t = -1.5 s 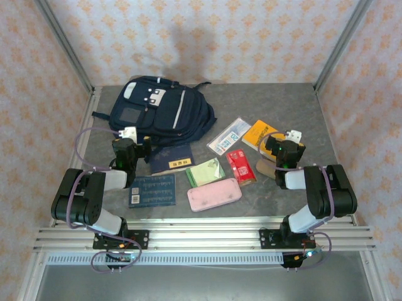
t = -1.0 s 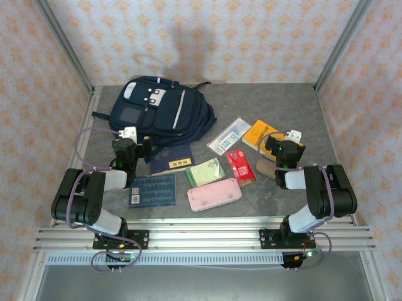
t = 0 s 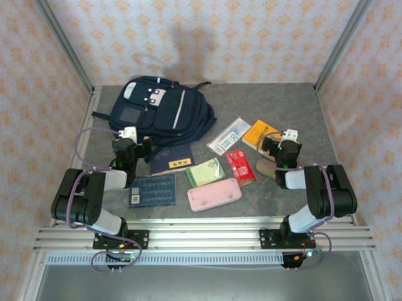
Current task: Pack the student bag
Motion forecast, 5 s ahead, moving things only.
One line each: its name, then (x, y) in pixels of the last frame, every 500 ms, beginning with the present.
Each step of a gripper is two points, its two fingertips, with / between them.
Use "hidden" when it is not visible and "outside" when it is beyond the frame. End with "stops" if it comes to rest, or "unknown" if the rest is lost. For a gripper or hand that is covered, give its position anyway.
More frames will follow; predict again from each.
navy backpack: (162, 112) (162, 112) (162, 112) (162, 112) (163, 112) (165, 112) (173, 116) (188, 126) (195, 137) (201, 147) (200, 144)
robot's left gripper: (122, 139)/(144, 138) (112, 120)/(138, 117) (137, 110)/(165, 109) (157, 116)/(180, 114) (168, 109)/(185, 108) (184, 107)/(184, 107) (186, 102)/(186, 102) (202, 109)/(202, 109) (212, 134)/(212, 134) (215, 133)/(215, 133) (216, 132)/(216, 132)
robot's right gripper: (270, 137)/(291, 141) (253, 114)/(278, 115) (245, 114)/(272, 114) (242, 135)/(267, 138) (244, 147)/(256, 148) (248, 148)/(252, 148) (242, 137)/(247, 138) (244, 129)/(256, 132) (250, 121)/(258, 130) (232, 129)/(237, 138) (223, 134)/(225, 137)

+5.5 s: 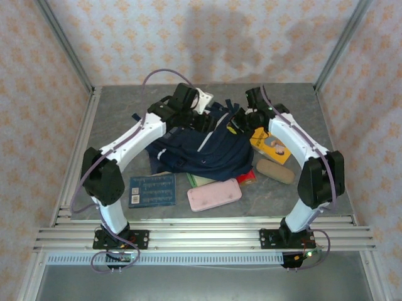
navy backpack: (202, 140) (202, 139) (204, 138) (206, 133) (201, 135) (202, 135) (202, 135) (202, 134) (202, 128) (197, 127) (190, 127)
robot's left gripper: (206, 120)/(215, 124) (186, 127)/(199, 127) (154, 165)/(156, 164) (167, 143)/(174, 139) (159, 118)/(170, 111) (153, 147)/(163, 136) (194, 148)/(203, 132) (194, 155)/(201, 141) (191, 140)/(191, 140) (175, 124)/(175, 124) (168, 117)/(168, 117)
robot's right gripper: (230, 128)/(230, 128) (230, 128)/(230, 128) (226, 124)/(226, 124) (227, 118)/(227, 118) (198, 125)/(198, 125) (214, 111)/(219, 118) (264, 127)/(269, 134) (268, 131)/(273, 138) (268, 132)/(272, 137) (244, 120)/(250, 124) (211, 123)/(220, 123)

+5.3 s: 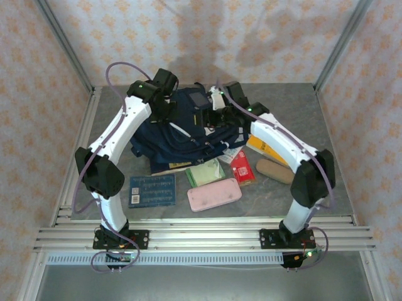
navy backpack: (187, 127) (184, 127) (183, 127) (186, 126) (191, 124) (192, 123) (190, 123) (188, 124) (185, 125) (185, 127) (193, 132)
robot's left gripper: (169, 119)/(169, 119) (169, 118)/(169, 118) (170, 117)/(170, 117) (163, 111)/(177, 110) (166, 143)/(178, 143) (149, 148)/(161, 146) (143, 162)/(154, 160) (154, 148)/(158, 146) (156, 147)/(157, 147) (154, 143)/(157, 142) (144, 124)/(154, 120)
robot's right gripper: (196, 121)/(203, 120) (179, 130)/(186, 129) (180, 133)/(185, 130) (181, 126)/(182, 125) (186, 86)/(186, 86) (196, 111)/(205, 112) (194, 127)/(204, 129) (190, 130)/(198, 132) (187, 132)/(192, 134) (187, 131)/(187, 131) (197, 106)/(197, 106)

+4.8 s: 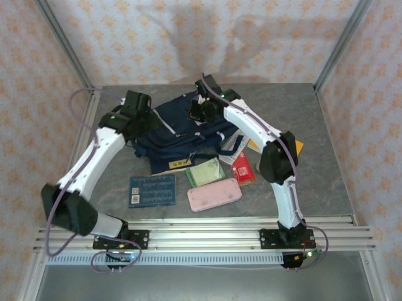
navy backpack: (186, 128) (203, 138) (203, 137) (203, 137) (203, 137) (200, 132) (198, 128) stops
robot's left gripper: (146, 127)/(156, 123) (148, 129)/(158, 126) (148, 173)/(157, 170) (149, 176)/(157, 173) (150, 177)/(158, 174) (151, 169)/(163, 165) (168, 165)/(179, 163) (184, 155)/(196, 156) (189, 158)/(198, 160) (193, 160)/(198, 161) (190, 155)/(190, 155)
robot's right gripper: (191, 117)/(191, 117) (199, 96)/(199, 96) (195, 131)/(207, 131) (186, 152)/(195, 151) (191, 155)/(193, 154) (185, 130)/(185, 130) (184, 125)/(184, 125) (185, 125)/(185, 125) (187, 124)/(187, 124) stops

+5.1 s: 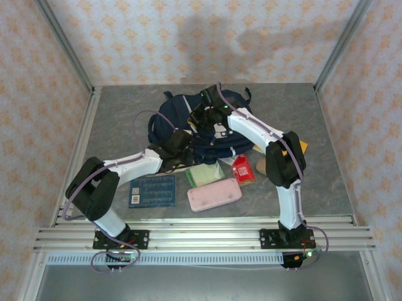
navy backpack: (201, 128) (202, 130) (203, 132) (203, 132) (202, 132) (195, 127) (191, 123) (192, 122) (193, 122) stops
clear plastic stationery pouch: (235, 145) (235, 145) (235, 145) (235, 145) hidden (227, 136) hidden hidden hidden hidden hidden
red packet: (241, 167) (241, 167) (241, 167) (241, 167) (241, 167) (240, 160) (239, 154) stops
robot's left gripper: (188, 154)/(188, 154) (180, 157)/(180, 157) (163, 152)/(163, 152) (158, 151)/(158, 151) (158, 154)/(158, 154) (159, 157)/(159, 157) (167, 155)/(167, 155) (174, 153)/(174, 153) stops
robot's right gripper: (191, 123)/(191, 123) (191, 125)/(191, 125) (193, 128)/(193, 128) (194, 134)/(204, 134) (243, 149)/(243, 149) (242, 150)/(242, 150) (230, 126)/(236, 132) (204, 139)/(211, 151) (194, 143)/(198, 155) (195, 148)/(195, 149) (205, 143)/(205, 143)

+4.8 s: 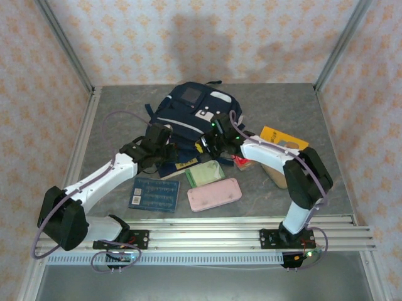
navy backpack: (193, 122) (199, 125) (220, 125) (221, 126) (222, 126) (222, 126) (221, 128) (220, 130) (220, 132) (221, 134) (222, 136)
robot's left gripper: (173, 151)/(173, 151) (174, 151)/(174, 151) (187, 147)/(187, 147) (189, 144)/(189, 144) (191, 141)/(191, 141) (191, 142)/(191, 142) (188, 143)/(188, 143) (177, 140)/(177, 140) (169, 138)/(169, 138) (171, 132)/(174, 131) (176, 148)/(186, 148)
robot's right gripper: (198, 146)/(198, 146) (215, 144)/(215, 144) (236, 144)/(236, 144) (230, 130)/(239, 135) (208, 147)/(218, 138) (199, 148)/(205, 140) (203, 147)/(203, 146) (207, 148)/(207, 147) (214, 154)/(214, 153) (215, 156)/(215, 155) (218, 160)/(218, 160)

